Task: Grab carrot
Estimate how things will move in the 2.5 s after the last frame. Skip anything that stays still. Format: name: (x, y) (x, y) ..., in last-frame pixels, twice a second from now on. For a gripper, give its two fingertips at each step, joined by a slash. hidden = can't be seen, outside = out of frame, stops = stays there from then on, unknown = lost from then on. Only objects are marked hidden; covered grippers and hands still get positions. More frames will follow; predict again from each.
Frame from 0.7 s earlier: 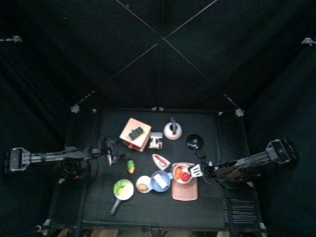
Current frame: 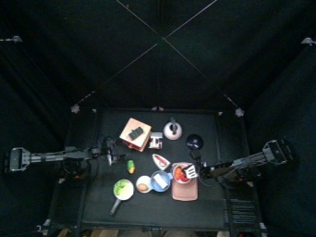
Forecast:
white slotted spatula: (192, 172) (188, 172) (185, 171) (183, 171) stops
robot's right gripper: (180, 170)/(186, 168) (178, 172)/(187, 169) (175, 171)/(184, 168) stops

